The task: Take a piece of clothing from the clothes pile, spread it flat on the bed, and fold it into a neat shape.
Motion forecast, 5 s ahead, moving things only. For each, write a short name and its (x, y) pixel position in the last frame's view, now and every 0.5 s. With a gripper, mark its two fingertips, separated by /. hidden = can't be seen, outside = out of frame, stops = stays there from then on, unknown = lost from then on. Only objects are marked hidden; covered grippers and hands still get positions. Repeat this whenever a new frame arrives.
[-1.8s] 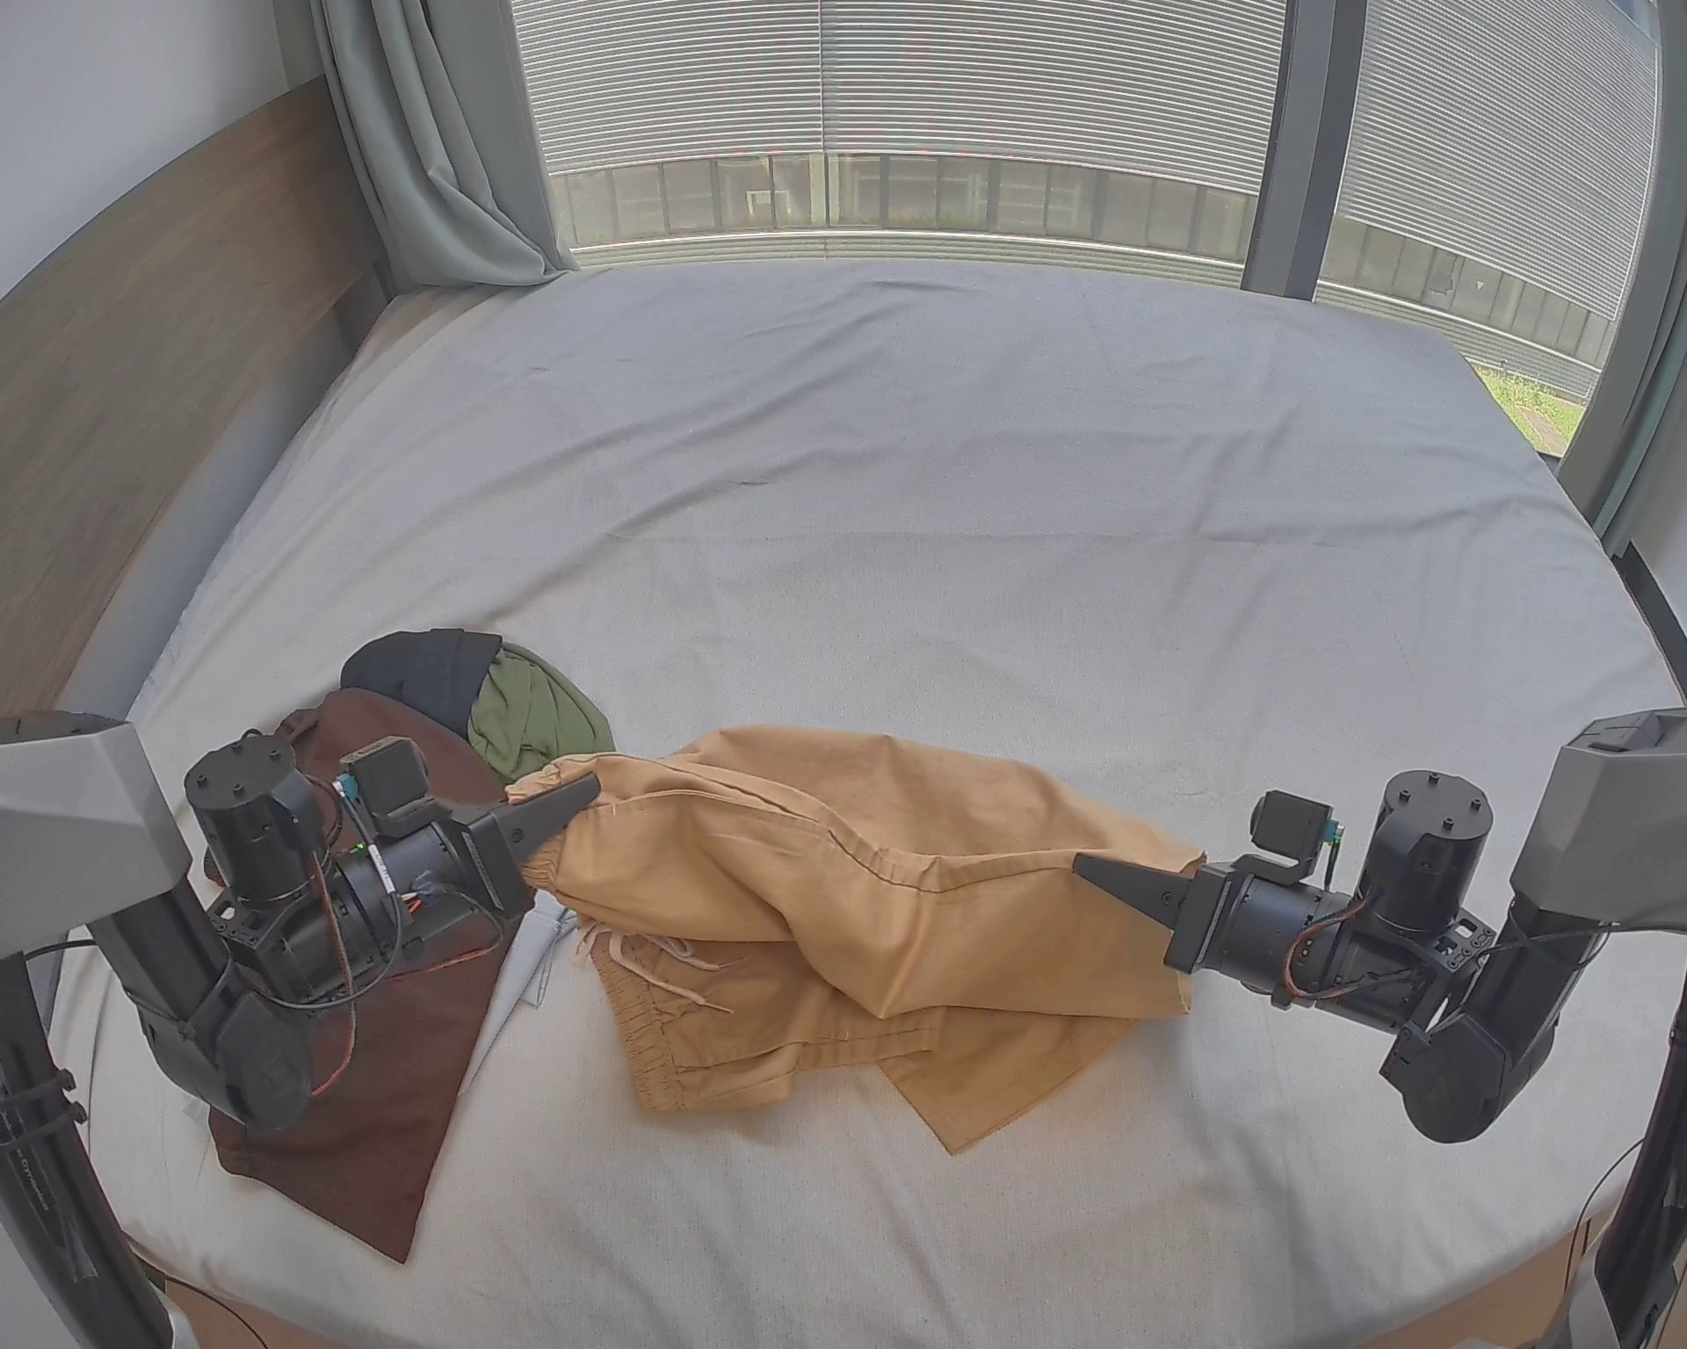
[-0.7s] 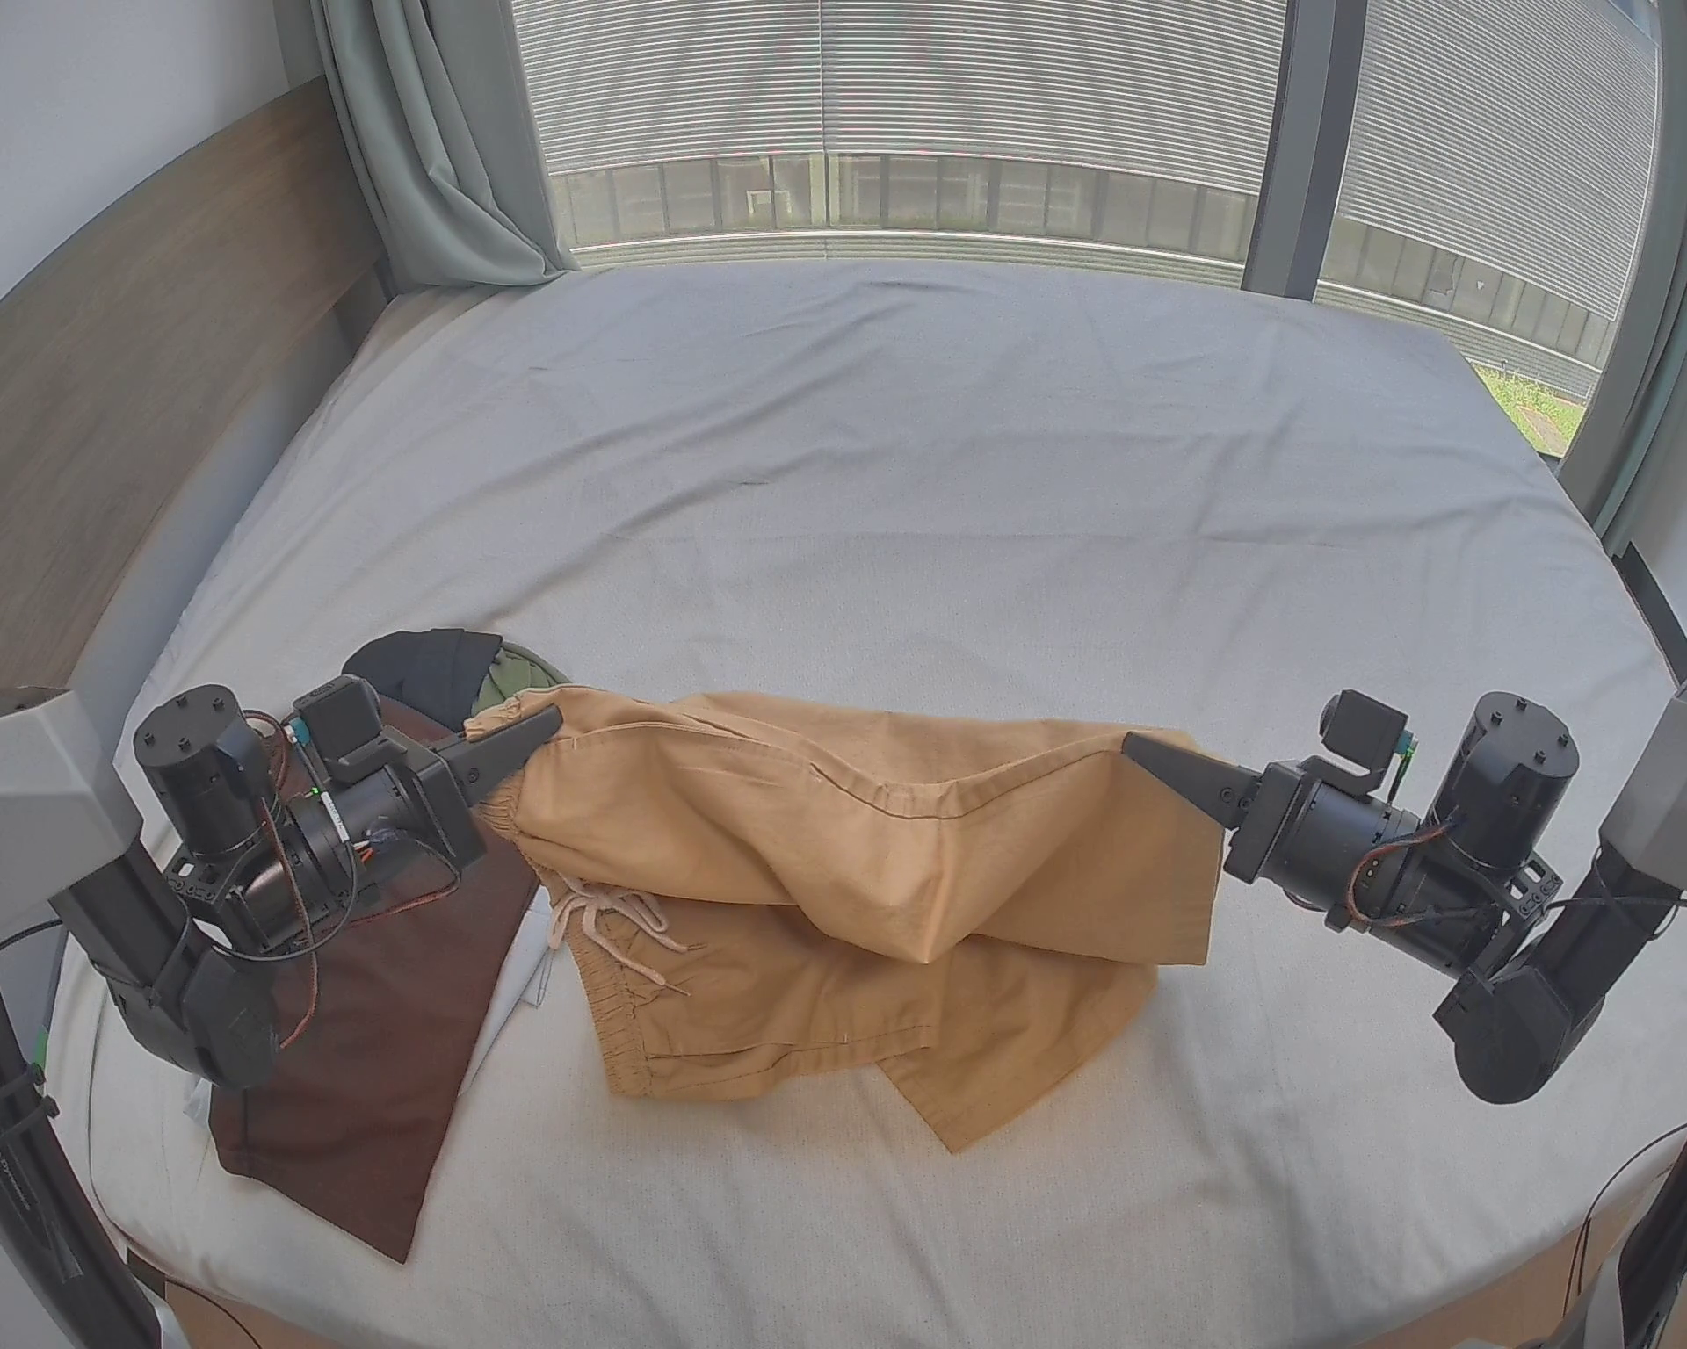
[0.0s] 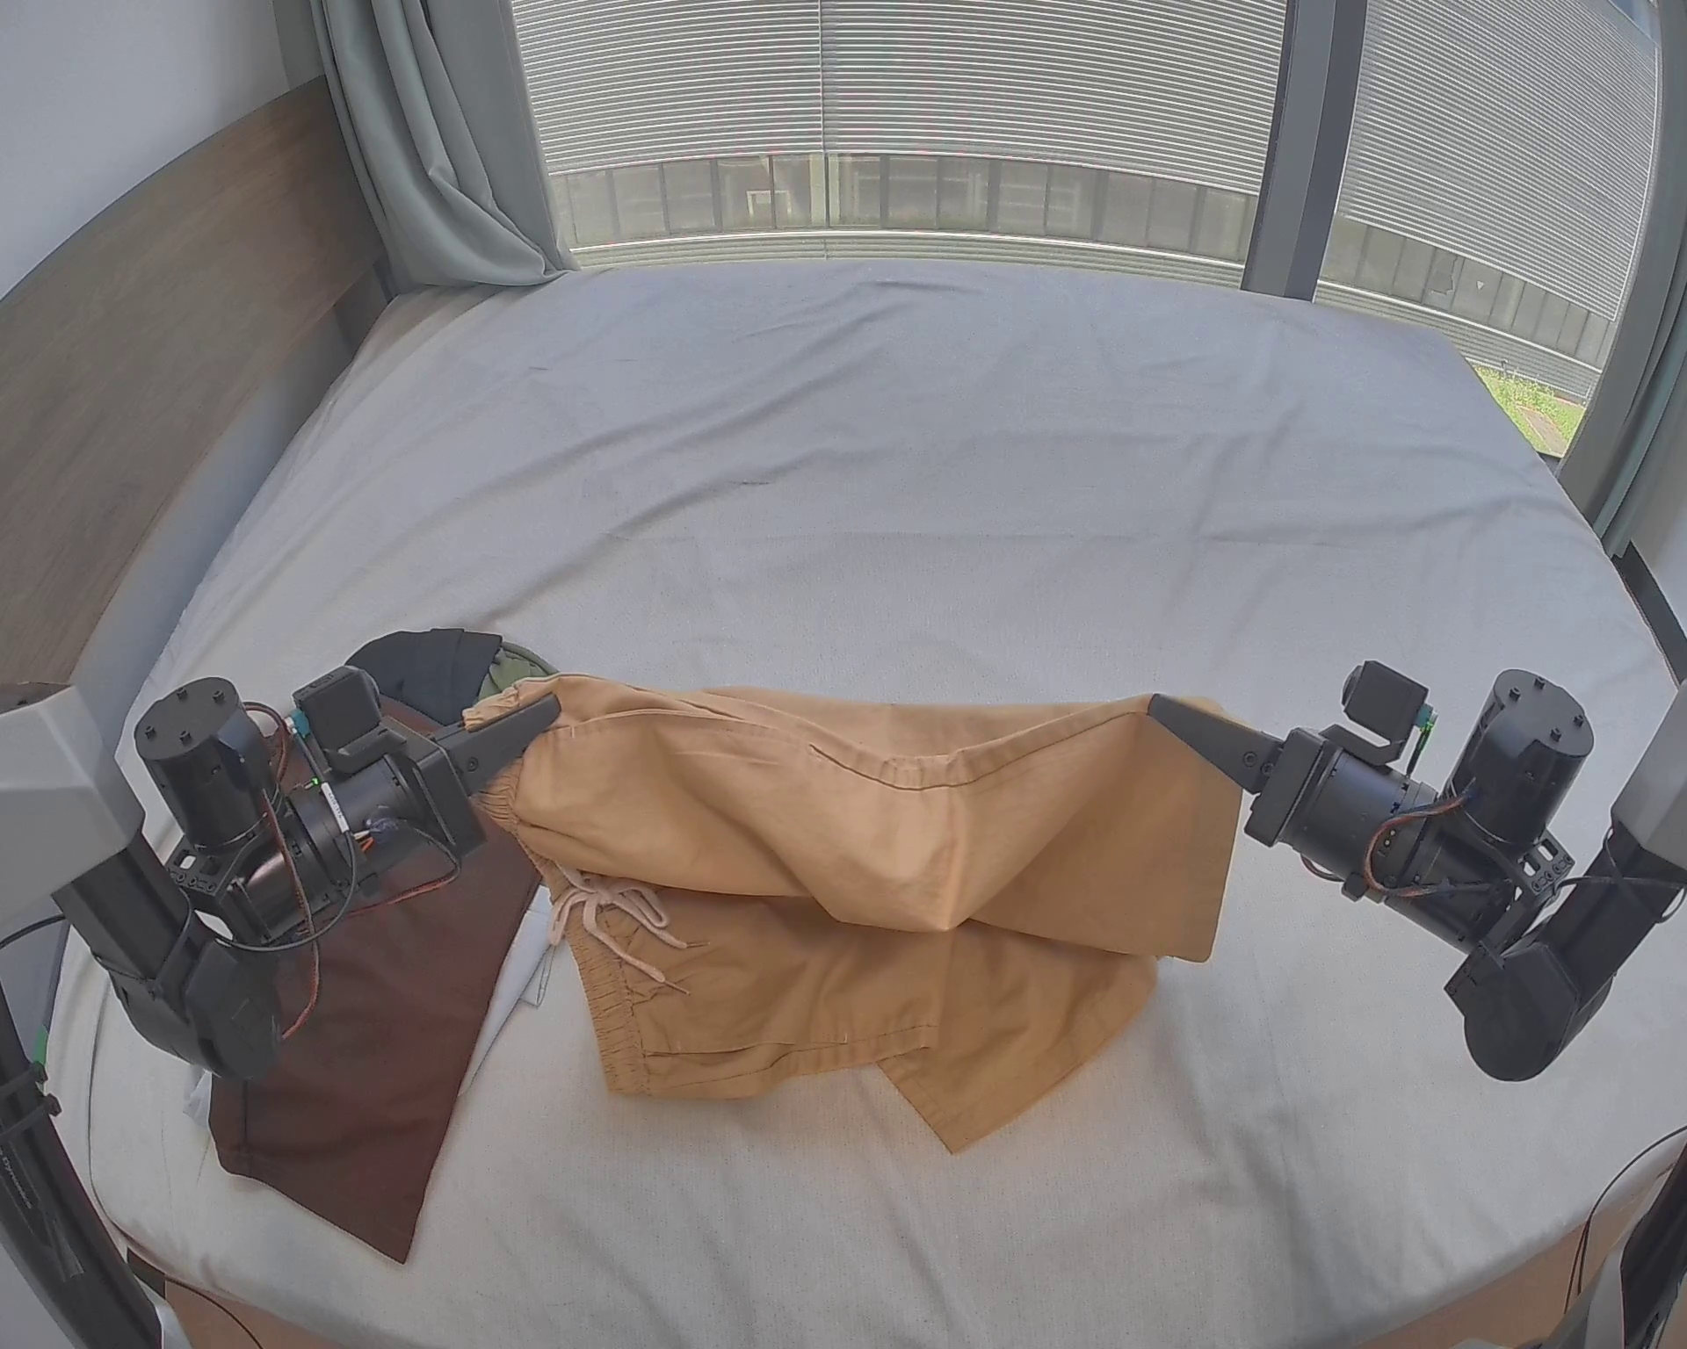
tan drawstring shorts: (859, 880) (865, 867) (867, 851) (870, 833) (873, 819) (875, 817) (876, 818) (877, 819) (877, 817) (872, 808) (867, 798)
robot's left gripper: (551, 706)/(555, 708) (546, 683)/(550, 684) (534, 657)/(538, 658) (520, 641)/(524, 642) (512, 635)/(517, 636) (513, 641)/(517, 641) (509, 641)/(513, 642) (509, 642)/(513, 643) (511, 646)/(515, 646) (505, 640)/(509, 640) (511, 608)/(515, 608)
robot's right gripper: (1157, 699)/(1159, 700) (1184, 668)/(1186, 668) (1206, 646)/(1209, 647) (1220, 630)/(1222, 631) (1236, 614)/(1239, 615) (1248, 601)/(1250, 602) (1255, 599)/(1258, 600) (1258, 599)/(1260, 600) (1260, 600)/(1262, 601) (1238, 574)/(1240, 575) (1218, 556)/(1220, 558)

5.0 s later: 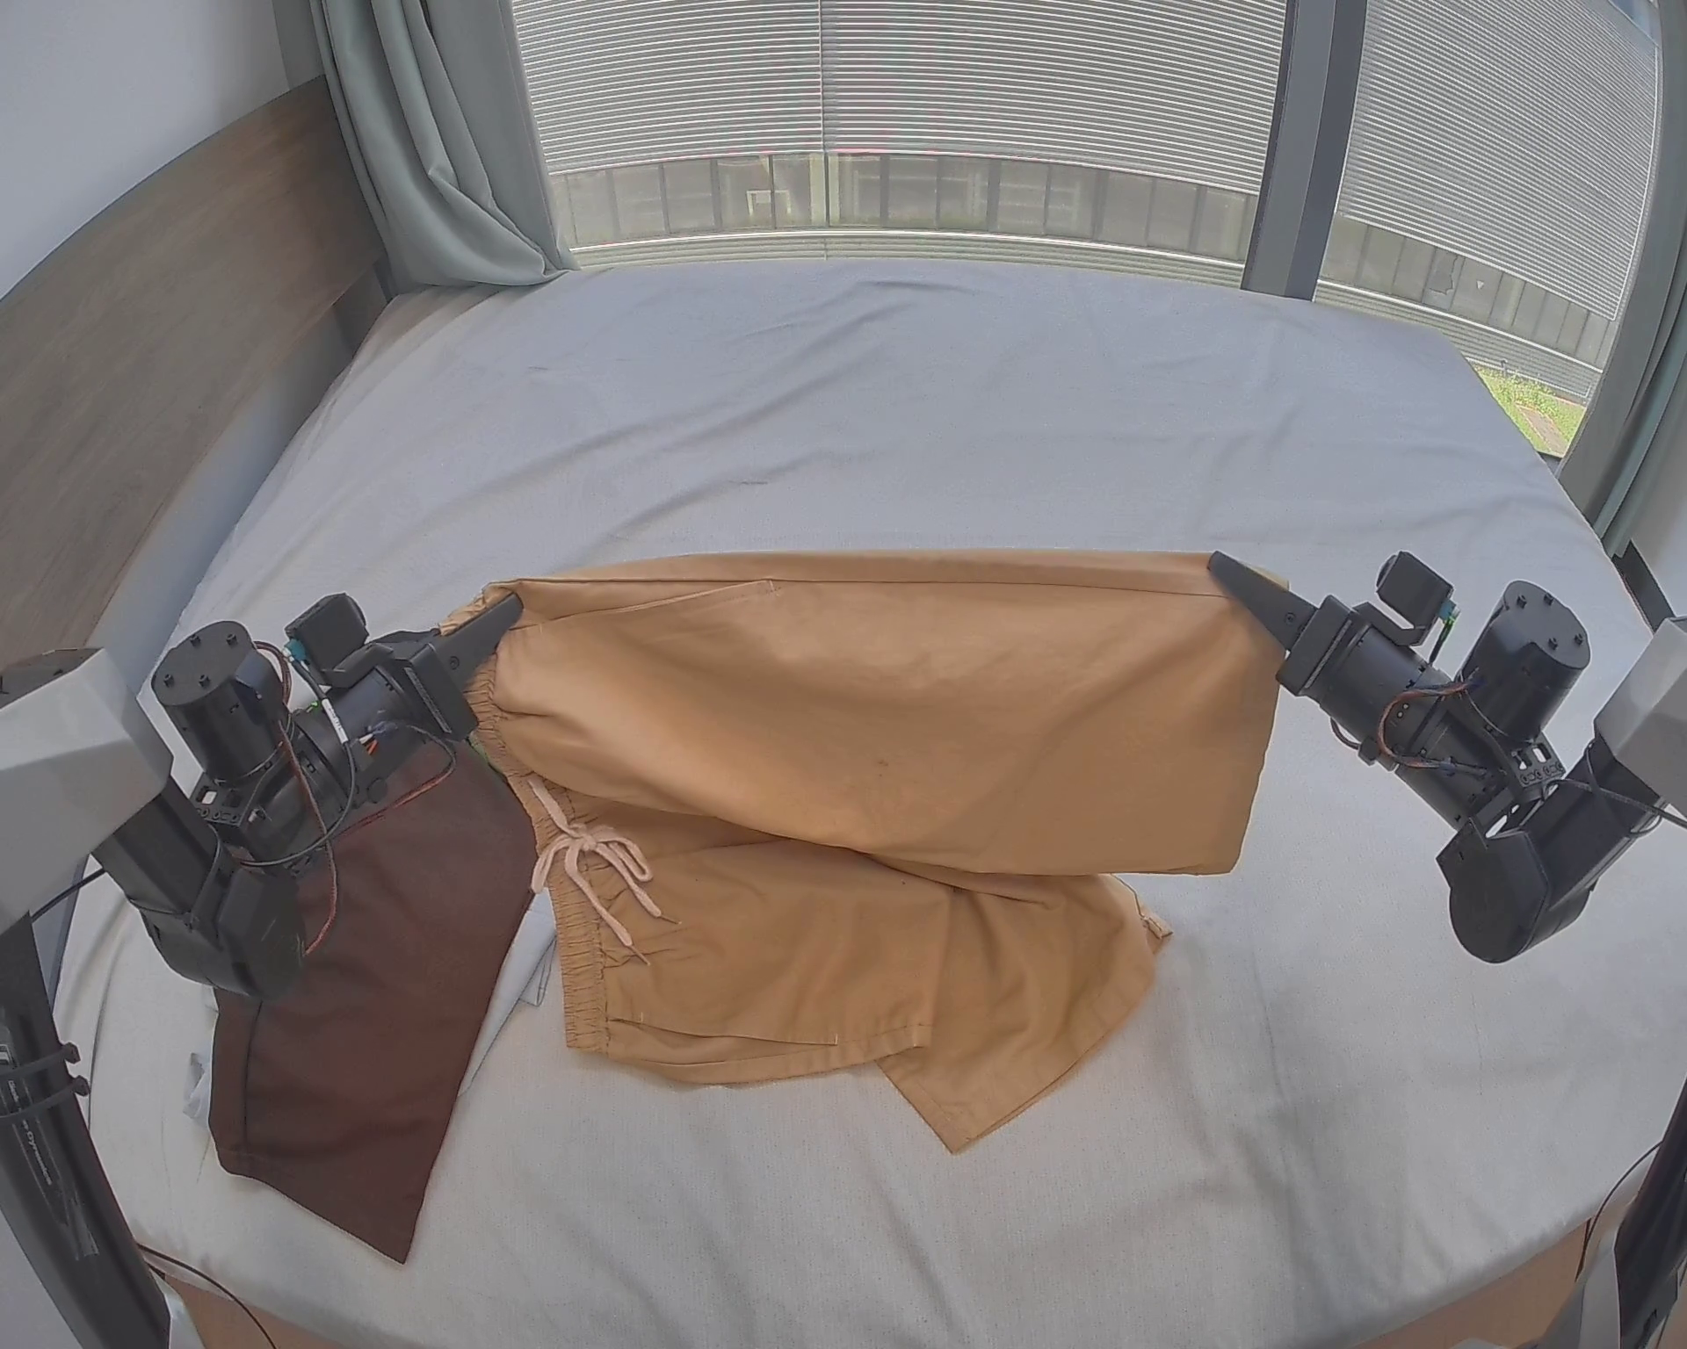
tan drawstring shorts: (867, 798) (870, 800) (873, 802) (874, 803) (870, 801) (865, 801) (861, 801) (857, 817) (854, 838) stops
robot's left gripper: (511, 608)/(515, 608) (525, 605)/(530, 605) (551, 602)/(555, 601) (562, 598)/(566, 597) (566, 602)/(570, 601) (565, 602)/(569, 601) (565, 609)/(569, 607) (553, 649)/(618, 617) (551, 717)/(618, 684) (536, 778)/(597, 750) (494, 779)/(544, 773)
robot's right gripper: (1218, 556)/(1220, 558) (1212, 549)/(1215, 550) (1192, 548)/(1194, 549) (1167, 547)/(1169, 548) (1154, 535)/(1157, 536) (1138, 531)/(1141, 532) (1122, 525)/(1124, 526) (1082, 535)/(1142, 559) (1063, 617)/(1128, 640) (1051, 686)/(1122, 700) (1083, 752)/(1154, 757)

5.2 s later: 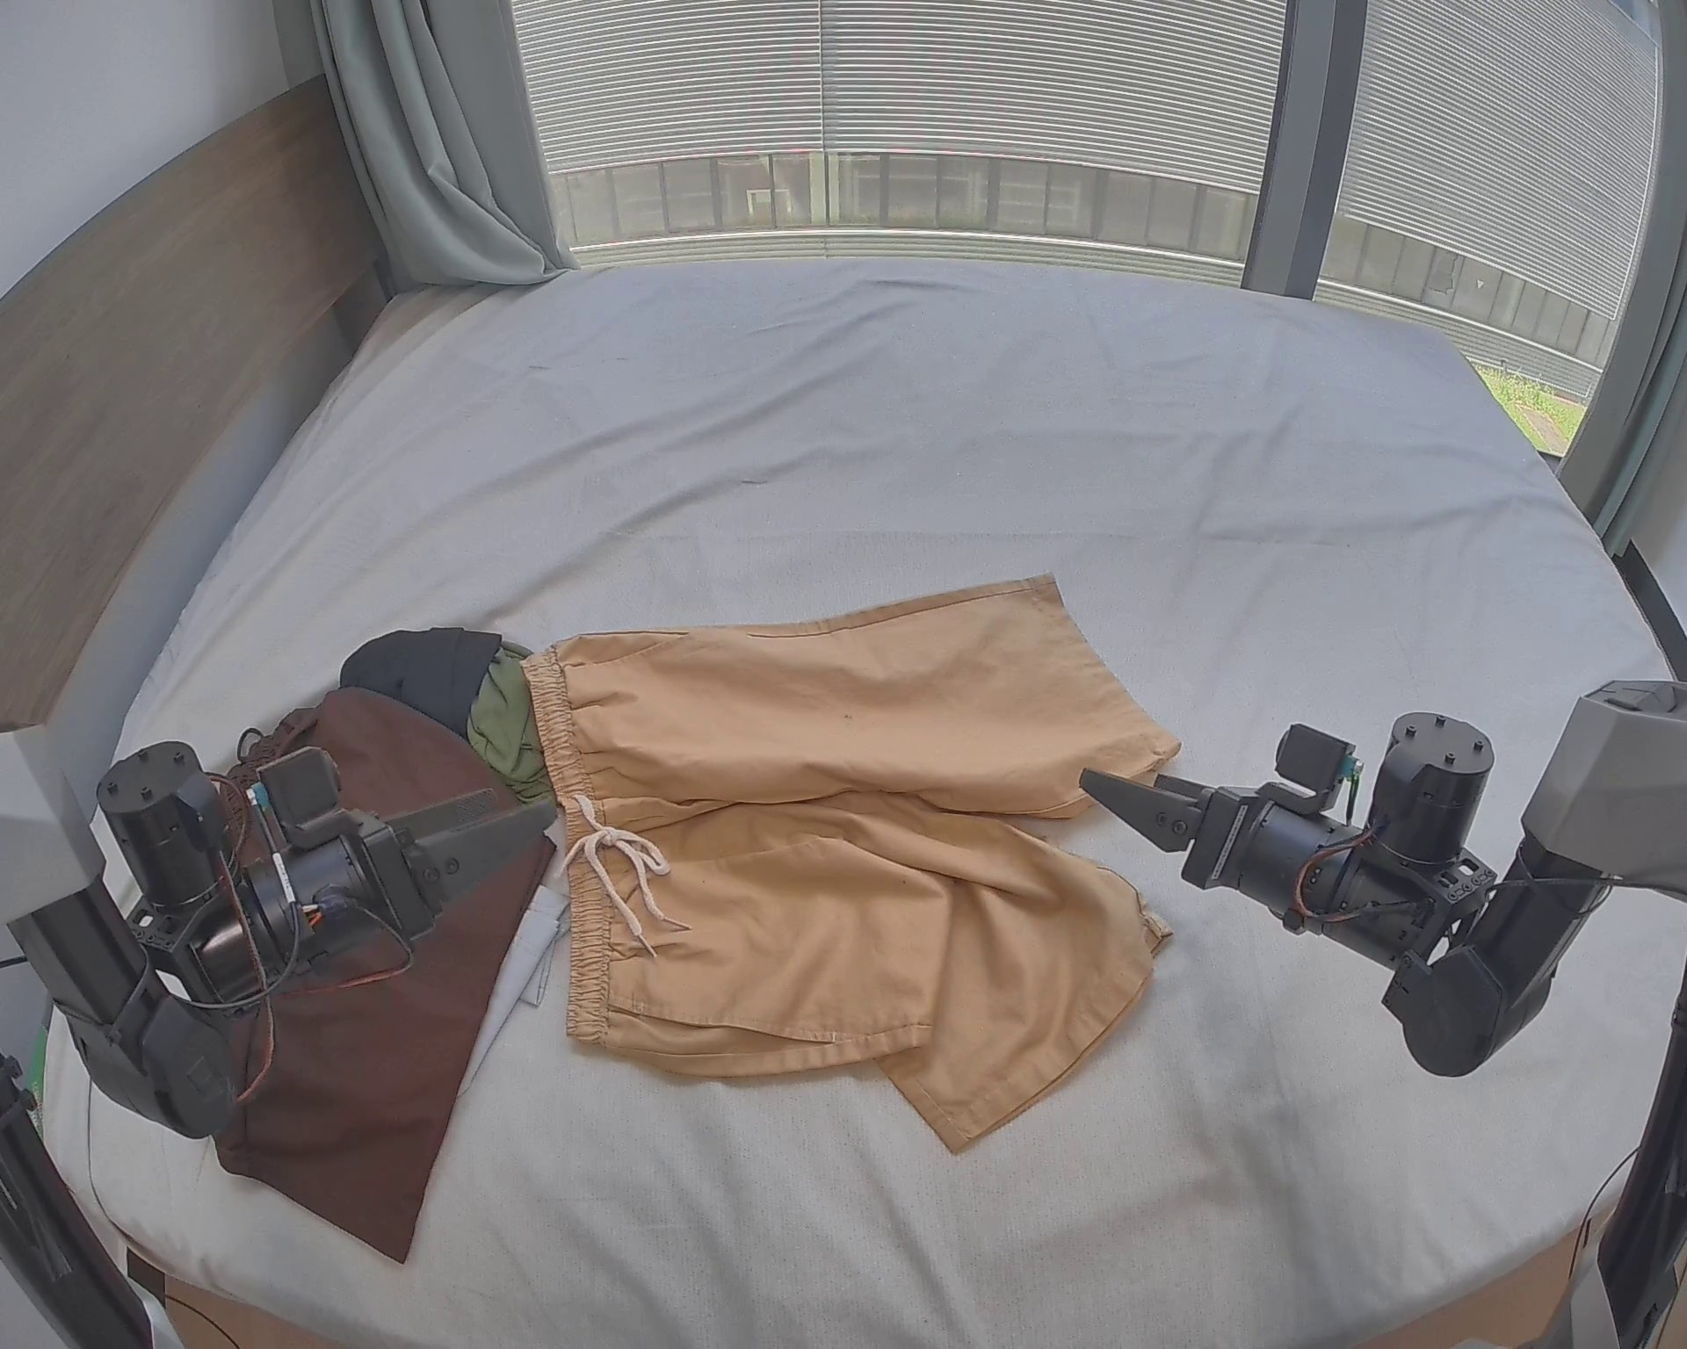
robot's left gripper: (494, 801)/(551, 815) (513, 846)/(574, 871) (515, 852)/(577, 877) (517, 855)/(578, 880) (518, 859)/(579, 883) (520, 861)/(581, 885) (520, 861)/(582, 886) (528, 869)/(592, 902) stops
robot's right gripper: (1088, 772)/(1160, 777) (1109, 810)/(1176, 814) (1114, 867)/(1182, 872) (1104, 922)/(1174, 929) (1097, 963)/(1168, 969) (1076, 964)/(1144, 977) (1069, 931)/(1133, 952) (1087, 907)/(1150, 930) (1109, 894)/(1155, 912) (1147, 887)/(1150, 888) (1167, 827)/(1170, 828)

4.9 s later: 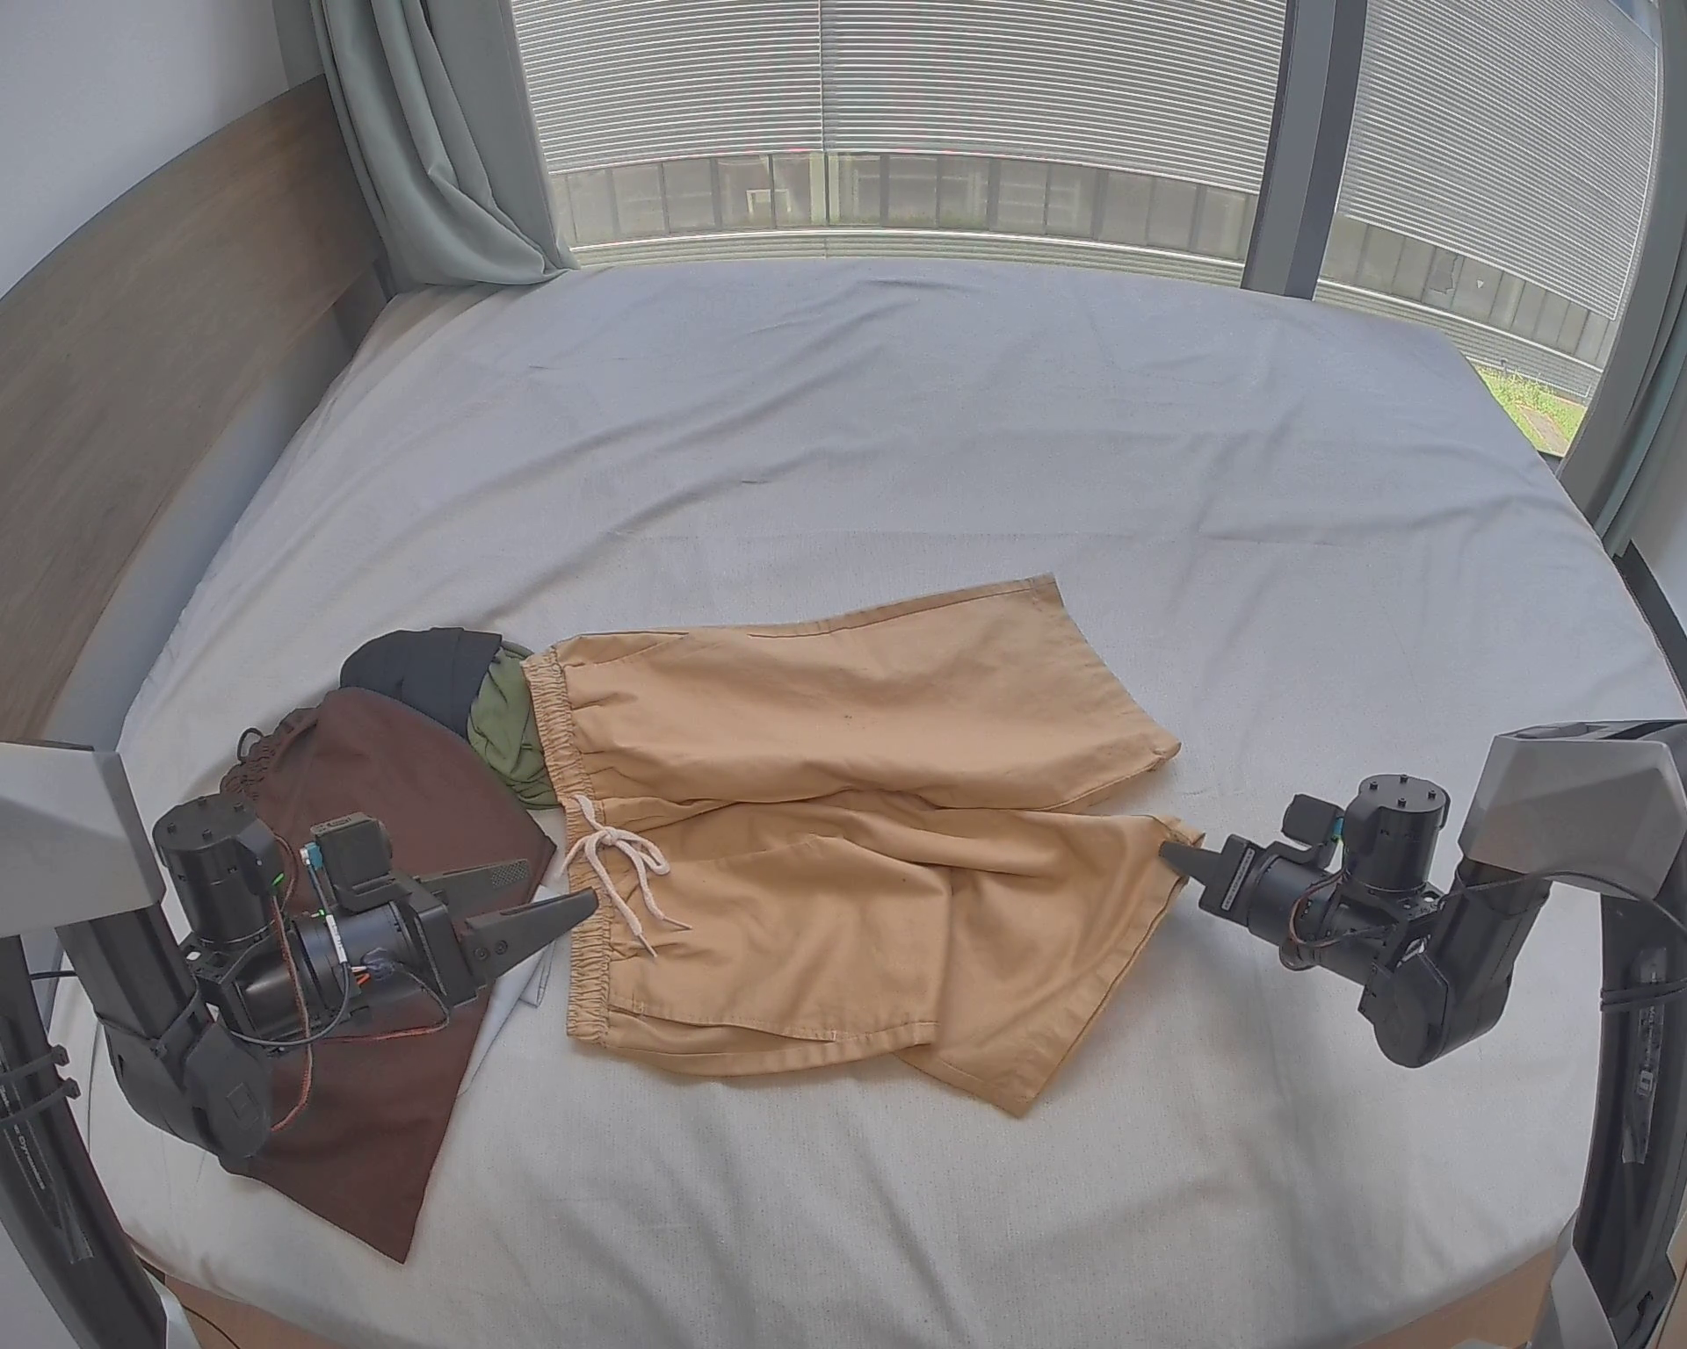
robot's left gripper: (528, 870)/(593, 902) (528, 870)/(592, 901) (525, 865)/(589, 896) (532, 858)/(593, 893) (526, 850)/(584, 887) (526, 872)/(584, 907) (530, 904)/(587, 934) (537, 941)/(594, 964) (540, 966)/(597, 984) (556, 1001)/(614, 1017) (587, 1011)/(648, 1021)
robot's right gripper: (1165, 843)/(1168, 844) (1172, 799)/(1175, 800) (1168, 772)/(1171, 773) (1160, 772)/(1164, 774) (1144, 733)/(1210, 761) (1110, 799)/(1183, 802) (1099, 803)/(1174, 803) stops

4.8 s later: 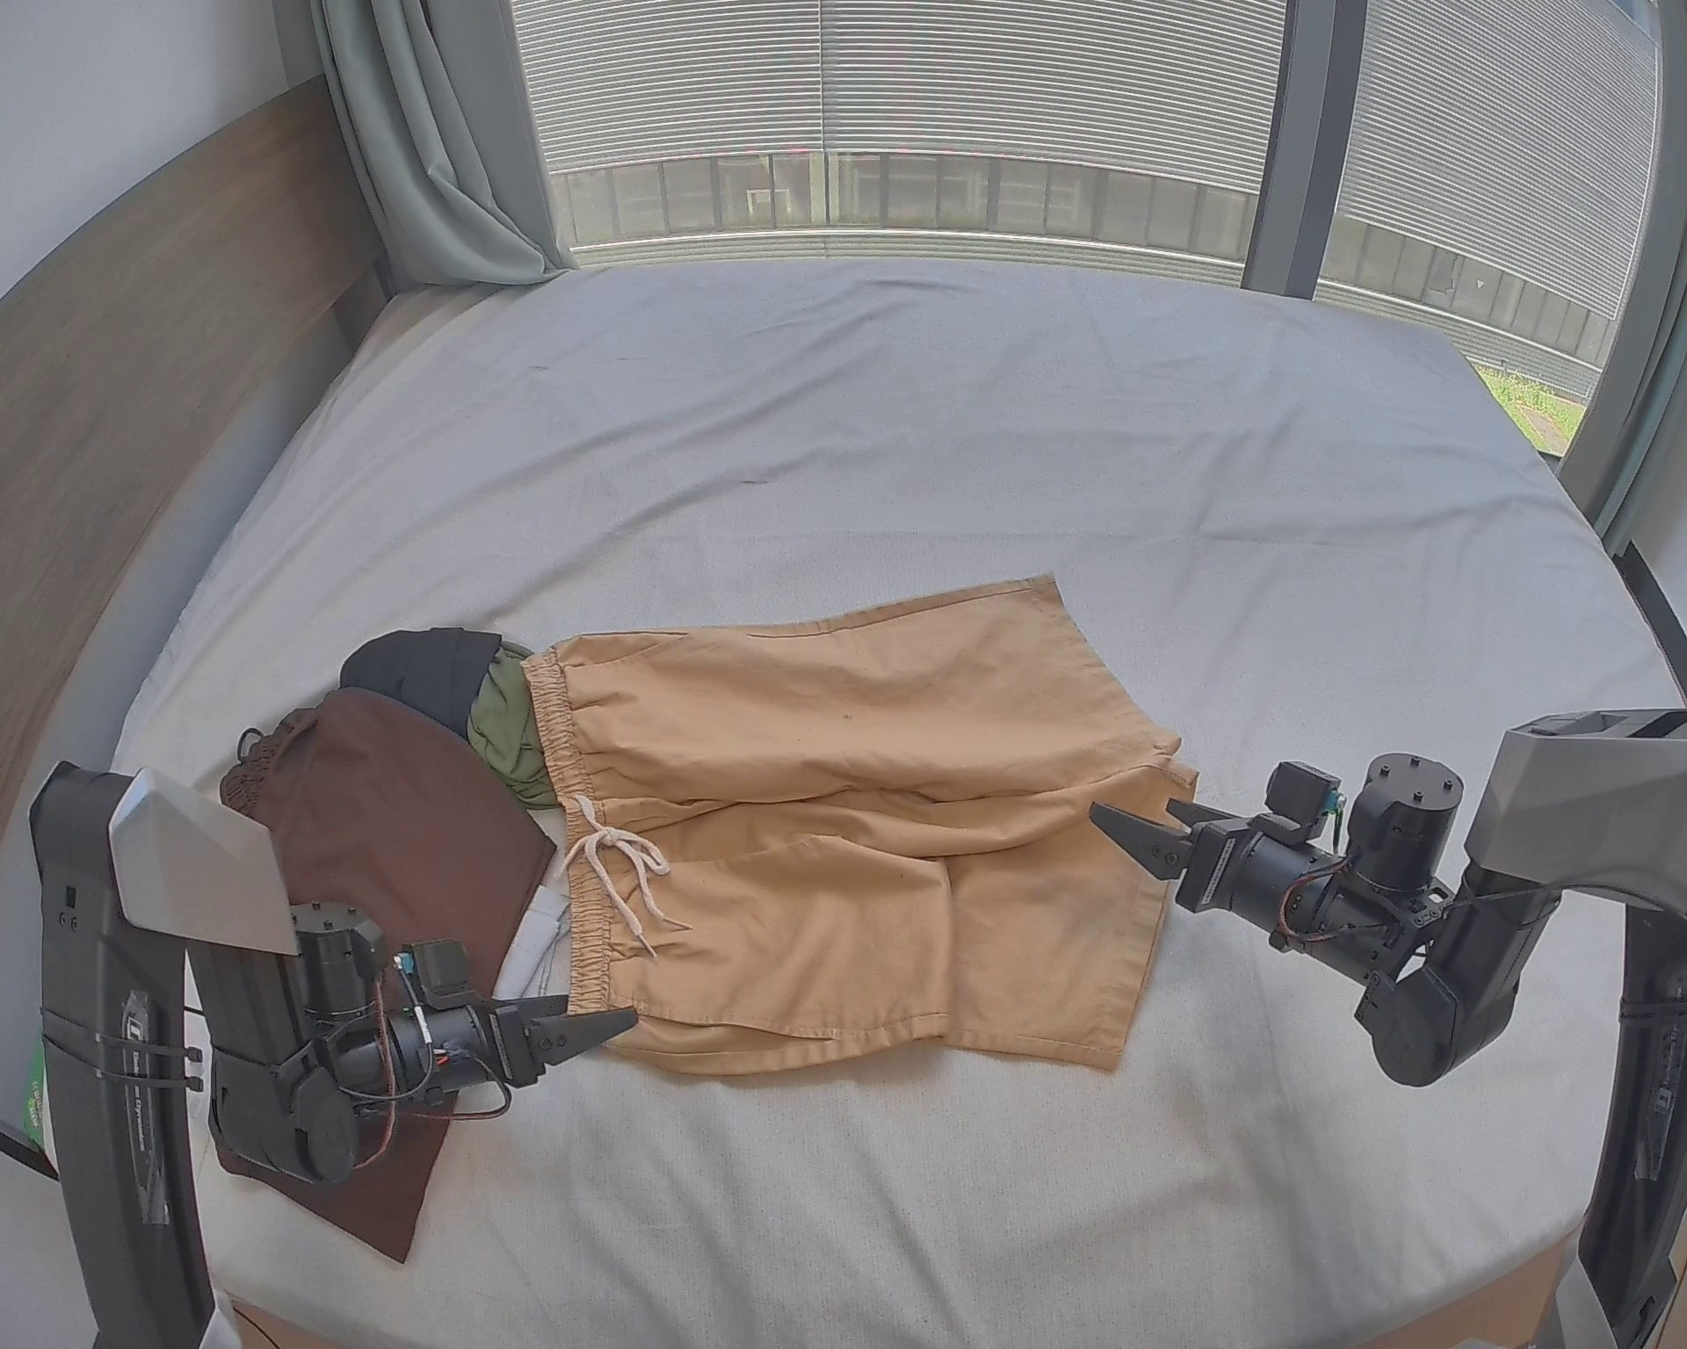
robot's left gripper: (574, 1006)/(634, 1019) (591, 1016)/(651, 1025) (617, 1025)/(622, 1026) stops
robot's right gripper: (1096, 804)/(1171, 800) (1096, 805)/(1170, 801) (1095, 875)/(1171, 861) (1097, 1000)/(1177, 976) (1082, 1034)/(1160, 1008) (1049, 1031)/(1121, 1016) (1040, 1048)/(1113, 1032) (1075, 1040)/(1081, 1039) (1082, 1050)/(1086, 1049) (1053, 1050)/(1121, 1036) (1077, 1039)/(1102, 1034)

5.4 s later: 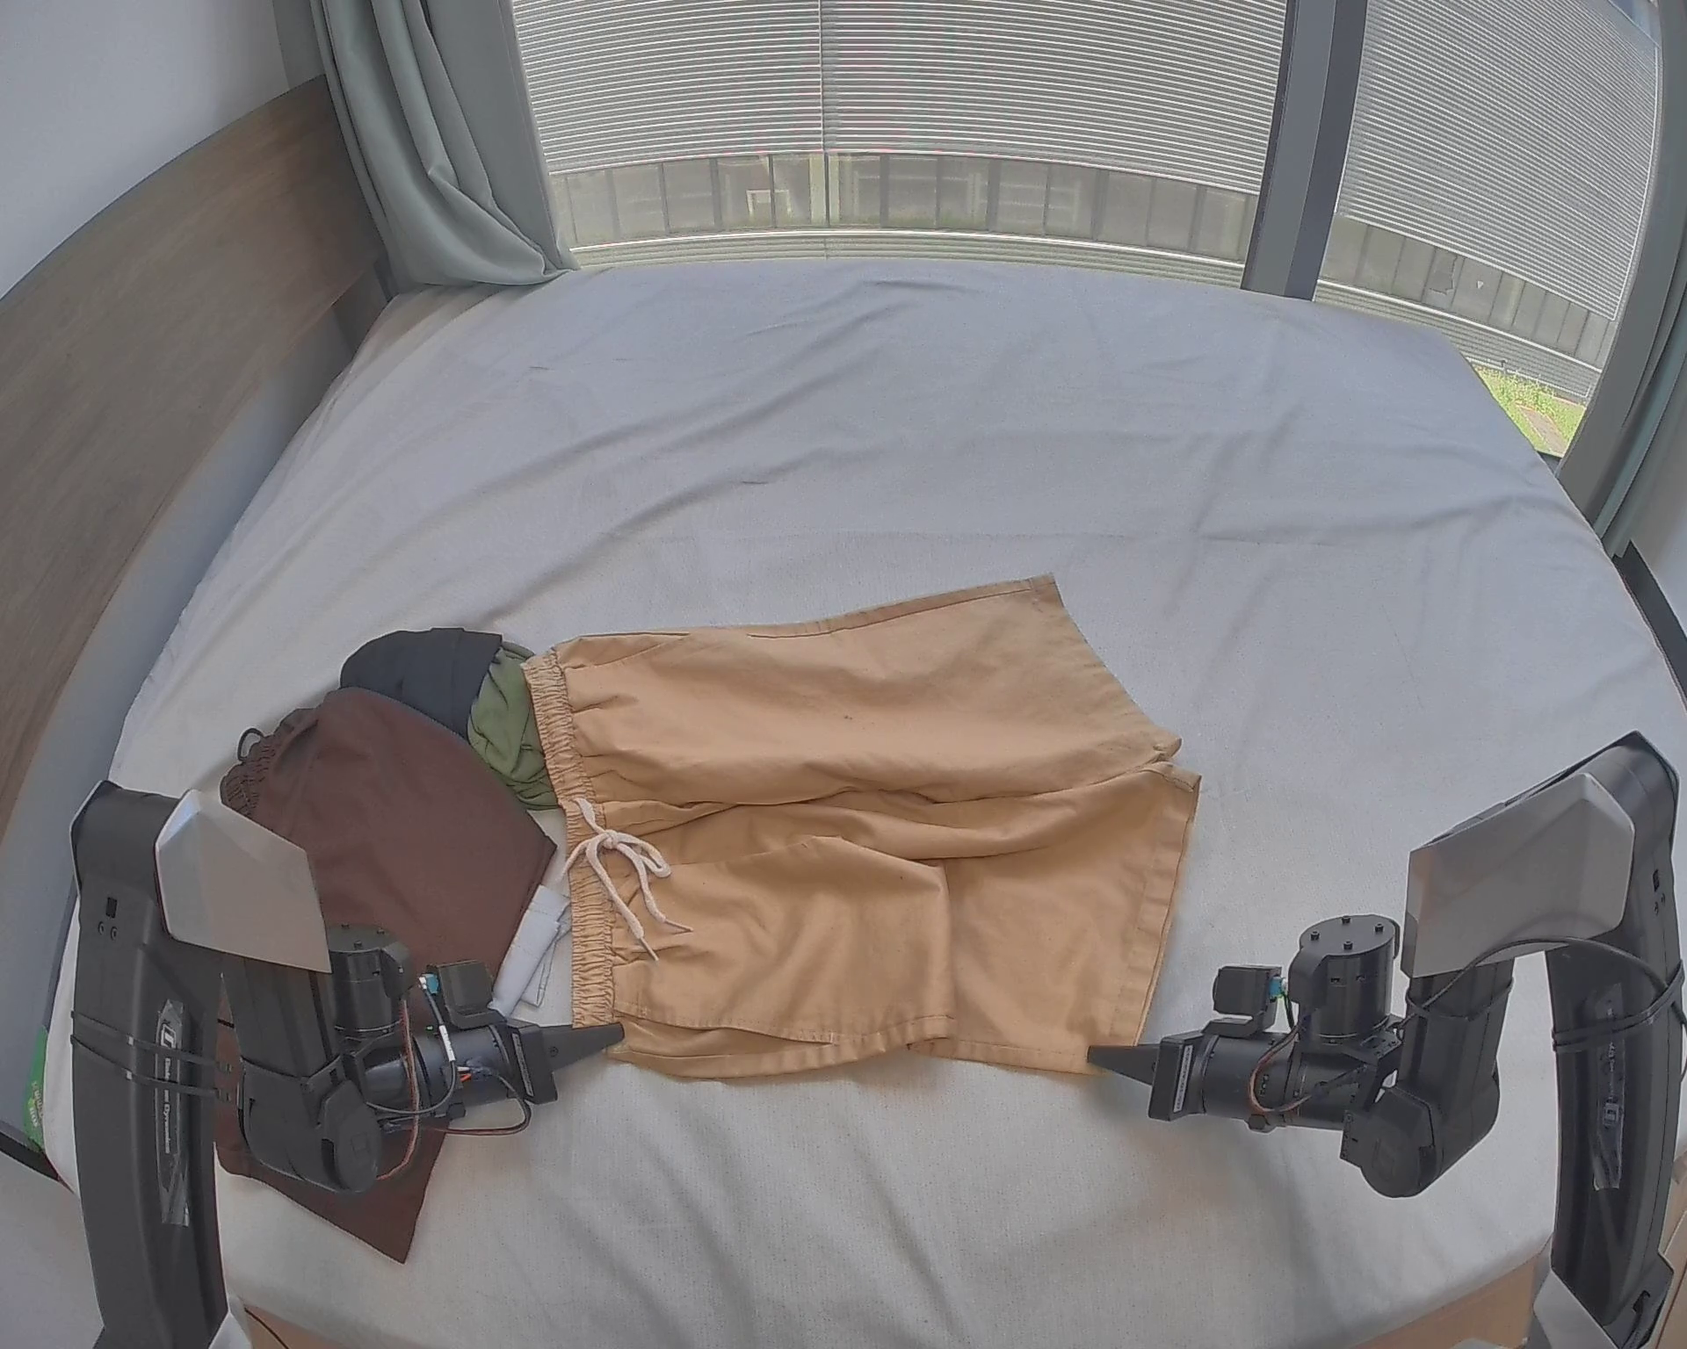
tan drawstring shorts: (870, 835) (868, 855) (865, 875) (862, 896) (859, 916) (857, 923) (857, 914) (859, 896) (856, 873) (850, 848) (846, 827)
robot's left gripper: (614, 1034)/(619, 1035) (577, 1040)/(582, 1040) (557, 1053)/(562, 1055) (541, 1094)/(546, 1096) (542, 1143)/(546, 1146) (544, 1144)/(548, 1147) (558, 1091)/(562, 1093) (560, 1046)/(564, 1047) (562, 989)/(566, 990) (558, 954)/(561, 954) (553, 923)/(557, 923)
robot's right gripper: (1093, 1049)/(1096, 1048) (1130, 1076)/(1134, 1075) (1150, 1101)/(1154, 1098) (1174, 1111)/(1178, 1108) (1181, 1128)/(1185, 1125) (1179, 1117)/(1183, 1114) (1171, 1065)/(1175, 1062) (1171, 1023)/(1175, 1020) (1176, 975)/(1180, 973) (1173, 908)/(1177, 907) (1174, 861)/(1178, 860)

